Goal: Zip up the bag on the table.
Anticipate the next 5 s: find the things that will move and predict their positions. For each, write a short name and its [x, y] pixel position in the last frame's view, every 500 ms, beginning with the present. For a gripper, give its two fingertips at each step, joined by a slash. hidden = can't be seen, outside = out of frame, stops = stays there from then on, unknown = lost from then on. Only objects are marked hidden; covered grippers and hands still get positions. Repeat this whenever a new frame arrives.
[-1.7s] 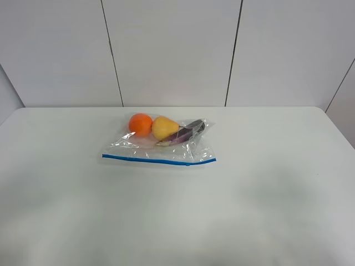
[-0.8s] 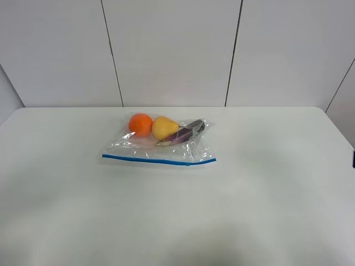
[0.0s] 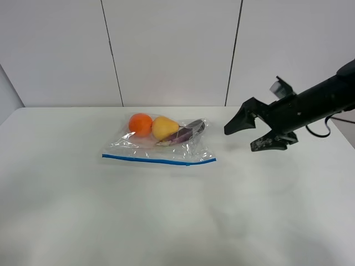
clear zip bag with blue zipper containing produce: [160, 140] [160, 140] [160, 140] [160, 140] [160, 140] [160, 140] [159, 138] [158, 133] [156, 130] stops
right gripper: [225, 131]/[251, 147] [214, 139]/[237, 154] [203, 147]/[223, 160] [199, 152]/[214, 164] [202, 155]/[213, 163] [204, 157]/[212, 163] [206, 158]/[208, 160] [199, 152]/[201, 155] [195, 144]/[196, 147] [194, 142]/[196, 144] [194, 140]/[195, 143]

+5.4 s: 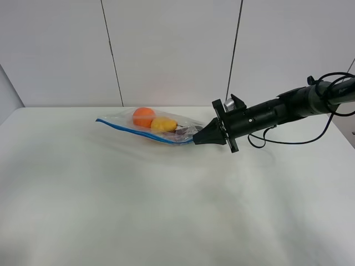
left gripper: outside outside [81, 65]/[103, 100] [127, 59]/[141, 109] [150, 94]/[158, 137] [164, 108]/[169, 144] [179, 122]/[181, 150] [183, 132]/[184, 150] [178, 137]/[178, 143] [176, 139]/[176, 141] [164, 134]/[164, 136]

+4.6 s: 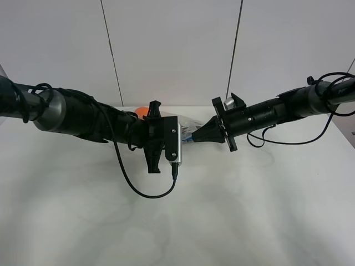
left gripper: [176, 139]/[176, 141] [161, 133]/[161, 135] [144, 126]/[144, 127] [121, 116]/[121, 118] [106, 107]/[106, 108] [101, 104]/[101, 106] [95, 104]/[96, 115] [79, 109]/[73, 120] [78, 113]/[64, 122] [82, 116]/[60, 124] [86, 119]/[57, 126]

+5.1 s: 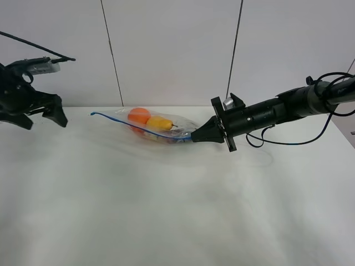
clear zip bag with blue zipper containing produce: [151, 125] [151, 125] [151, 125] [151, 125] [151, 125] [151, 128] [150, 136] [149, 145] stops
left gripper: [65, 126]/[29, 129] [68, 140]/[30, 136] [47, 135]/[2, 127] [18, 139]/[0, 131] outside outside outside outside outside outside outside
right gripper: [191, 136]/[192, 139] [191, 136]/[192, 139] [191, 136]/[192, 139] [191, 136]/[192, 139] [191, 136]/[192, 139] [192, 136]/[195, 140] [192, 134]/[202, 145] [192, 132]/[209, 150] [224, 126]/[250, 137] [265, 119]/[299, 118] [293, 132]/[337, 132]

